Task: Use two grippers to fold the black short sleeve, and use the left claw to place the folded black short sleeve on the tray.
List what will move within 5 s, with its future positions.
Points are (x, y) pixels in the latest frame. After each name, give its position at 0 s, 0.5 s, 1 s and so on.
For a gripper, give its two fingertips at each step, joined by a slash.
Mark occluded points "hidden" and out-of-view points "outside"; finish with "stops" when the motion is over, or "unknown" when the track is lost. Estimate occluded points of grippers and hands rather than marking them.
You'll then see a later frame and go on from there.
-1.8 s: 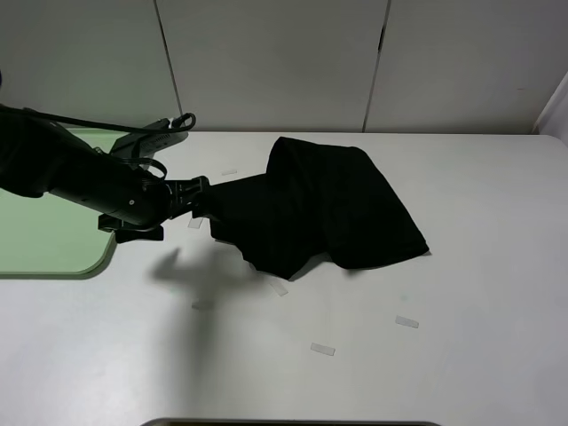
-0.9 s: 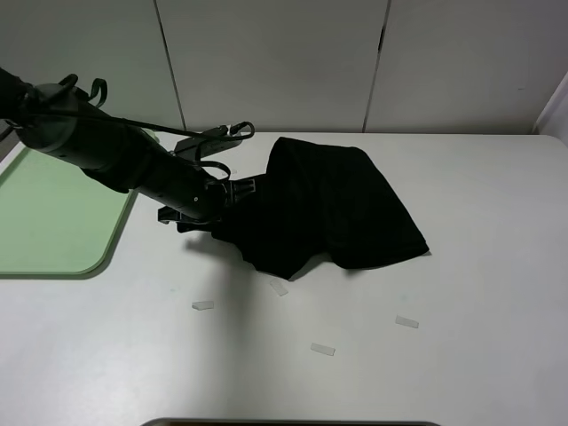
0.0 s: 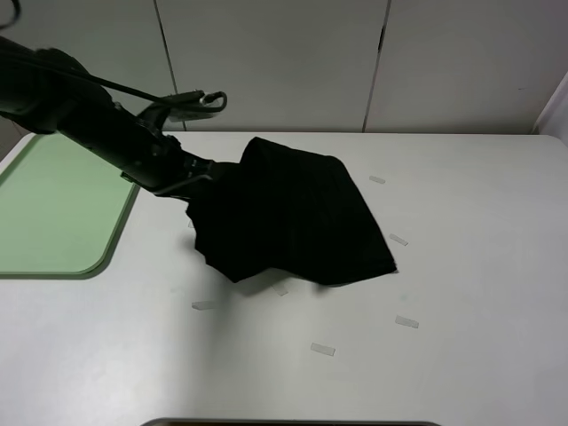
black short-sleeve shirt: (285, 217) (205, 242) (219, 244) (251, 246) (261, 251) (264, 250) (266, 249) (268, 248) (270, 246) (272, 246) (276, 249)
left gripper: (240, 182)/(237, 188) (165, 189)/(162, 196) (195, 190)/(191, 196) (266, 205)/(262, 211) (308, 238)/(302, 242) (311, 250)/(302, 253) (314, 263)/(302, 264) (319, 237)/(296, 234) (324, 212)/(290, 203) (308, 201)/(278, 193) (315, 221)/(289, 215)

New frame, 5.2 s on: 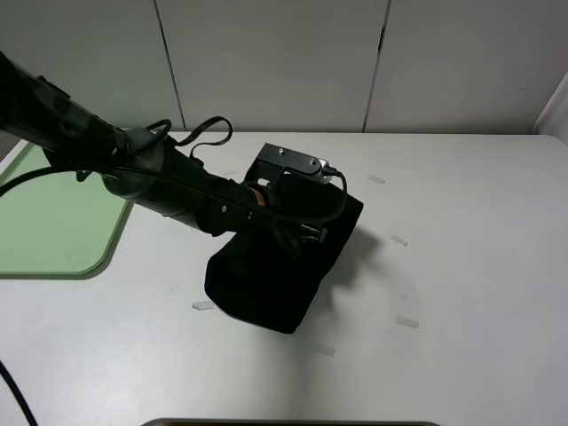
left gripper: (327, 236)/(300, 230) (334, 231)/(303, 222) (334, 206)/(297, 185) (327, 205)/(292, 177) (317, 204)/(285, 169) (303, 197)/(273, 155) (267, 196)/(244, 164) (223, 207)/(209, 193) (219, 222)/(213, 215) (259, 223)/(250, 223) (275, 220)/(265, 230)

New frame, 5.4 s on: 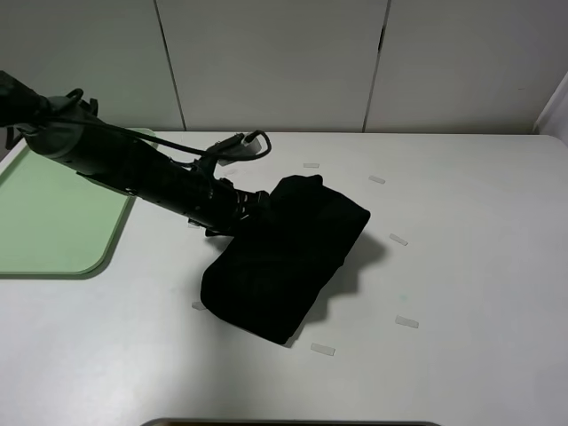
black short-sleeve shirt: (282, 256) (277, 253) (201, 219) (113, 192) (68, 187) (53, 191) stops
left gripper: (289, 217)/(279, 237) (288, 224)/(284, 232) (219, 199)/(215, 205) (133, 177)/(130, 182) (91, 171)/(87, 176) (72, 154)/(63, 167) outside outside outside outside outside

